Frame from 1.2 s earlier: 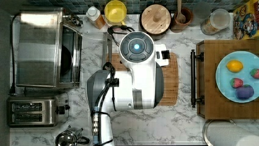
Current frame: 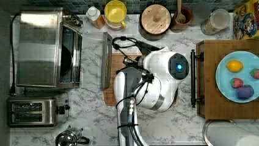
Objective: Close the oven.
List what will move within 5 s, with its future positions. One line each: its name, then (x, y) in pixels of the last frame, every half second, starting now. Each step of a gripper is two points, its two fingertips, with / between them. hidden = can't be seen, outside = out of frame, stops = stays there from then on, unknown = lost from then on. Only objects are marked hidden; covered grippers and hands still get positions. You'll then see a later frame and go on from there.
glass toaster oven door: (95, 61) (95, 61) (95, 61) (95, 61) (95, 61) (95, 61) (95, 61) (94, 60) (92, 60) (86, 58) (76, 57)
gripper: (133, 65)/(130, 64) (126, 71)/(123, 71) (127, 69)/(125, 69) (122, 67)/(120, 66) (117, 64)/(115, 64) (112, 65)/(110, 64) (112, 66)/(109, 66) (110, 67)/(108, 66) (106, 65)/(103, 65) (94, 61)/(91, 60) (77, 60)/(73, 60)

